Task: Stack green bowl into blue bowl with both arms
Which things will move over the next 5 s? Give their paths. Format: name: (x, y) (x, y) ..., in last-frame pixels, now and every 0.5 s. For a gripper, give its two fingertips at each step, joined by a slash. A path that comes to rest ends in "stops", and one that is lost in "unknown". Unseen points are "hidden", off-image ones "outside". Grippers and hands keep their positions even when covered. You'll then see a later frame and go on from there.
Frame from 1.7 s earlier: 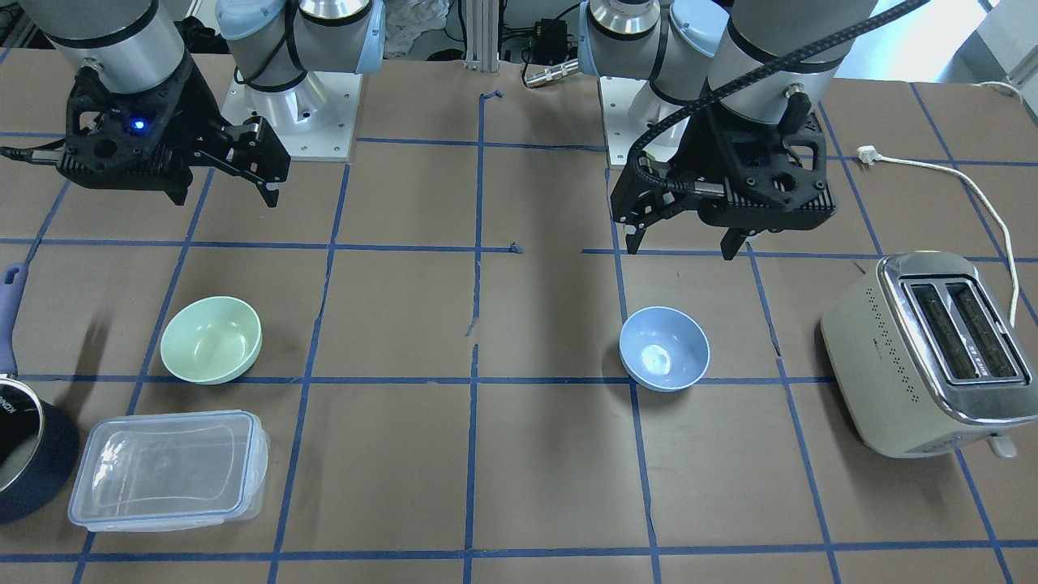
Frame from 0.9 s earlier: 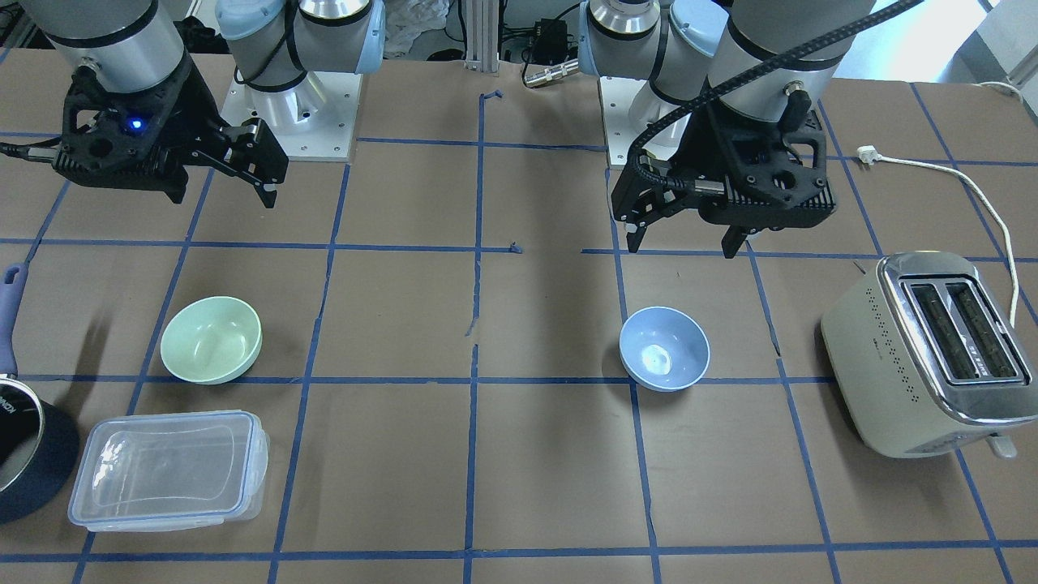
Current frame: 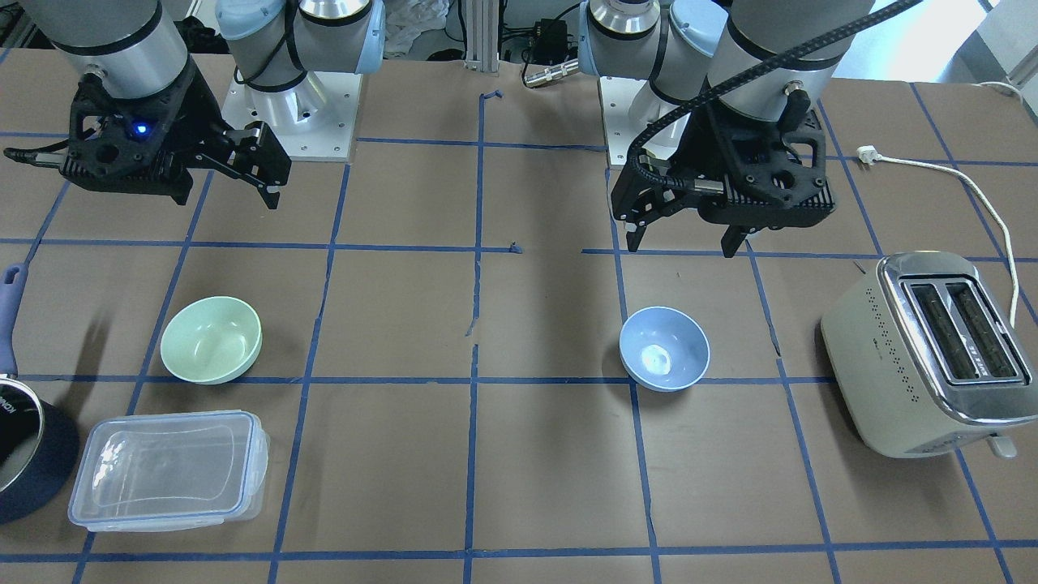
robot's left gripper: (725, 245)/(638, 243) (725, 245)/(638, 243) (726, 245)/(639, 243) (725, 244)/(638, 243) (721, 241)/(636, 240) (719, 241)/(635, 239) (694, 285)/(621, 284) (674, 331)/(614, 331) (659, 336)/(604, 335) (632, 335)/(618, 335) (622, 339)/(619, 338)
robot's right gripper: (273, 203)/(190, 199) (274, 204)/(191, 200) (274, 204)/(192, 200) (274, 204)/(192, 200) (272, 208)/(190, 204) (263, 240)/(187, 233) (263, 301)/(195, 295) (274, 338)/(211, 334) (279, 352)/(218, 350) (283, 359)/(225, 357) (269, 363)/(236, 362)

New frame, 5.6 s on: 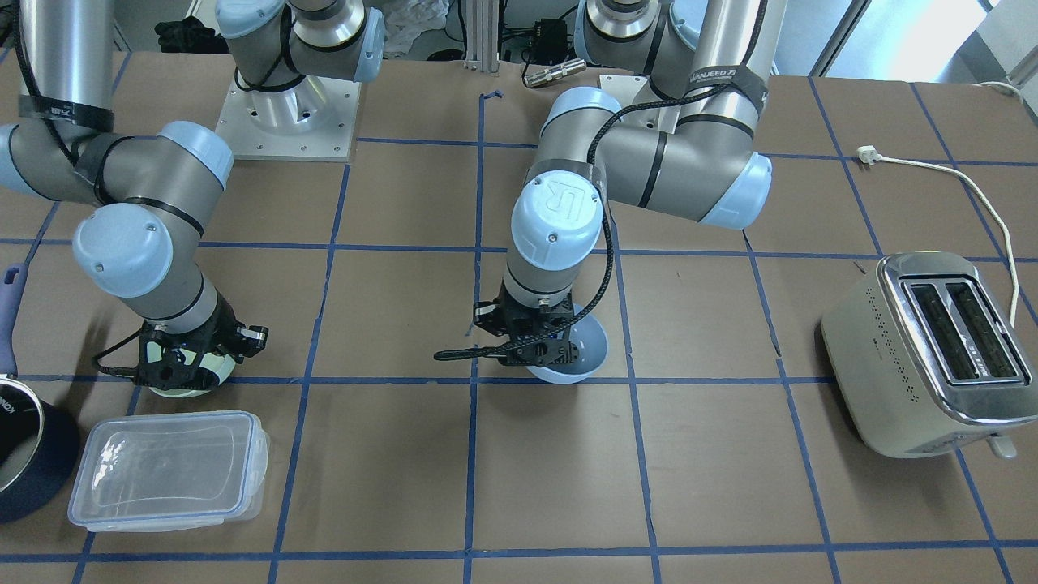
green bowl: (188, 352) (176, 351) (164, 350) (172, 356) (179, 362) (262, 357) (373, 348) (420, 345) (441, 344) (456, 346) (464, 352)
blue bowl: (563, 342) (519, 357) (475, 371) (472, 367) stops
robot's left gripper: (524, 332)/(521, 332) (441, 340)/(438, 340) (469, 346)/(435, 346) (501, 331)/(432, 331) (608, 243)/(531, 244) (701, 212)/(622, 213) (738, 221)/(658, 219) stops
robot's right gripper: (242, 357)/(237, 357) (227, 349)/(223, 349) (217, 353)/(212, 352) (214, 354)/(210, 354) (225, 360)/(220, 360) (322, 352)/(318, 352) (436, 345)/(432, 345) (482, 351)/(478, 351) (491, 350)/(487, 350) (503, 348)/(497, 348) (530, 357)/(484, 358)

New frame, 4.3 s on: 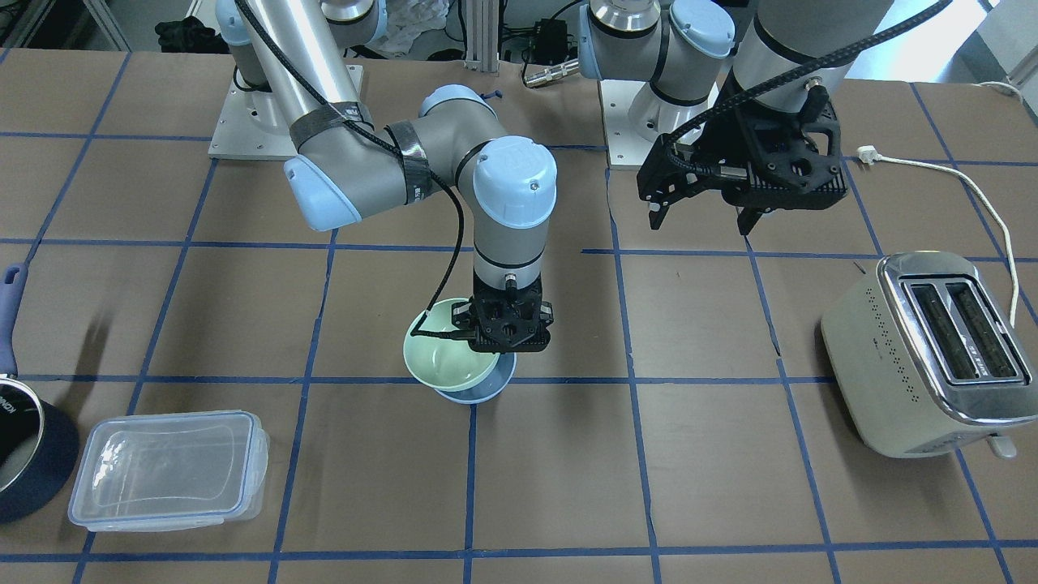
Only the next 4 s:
robot's right gripper: (500, 347)/(495, 347) (520, 353)/(492, 354) (518, 369)/(451, 369) (417, 390)/(346, 384) (325, 347)/(249, 341) (281, 263)/(202, 263) (279, 222)/(198, 221) stops

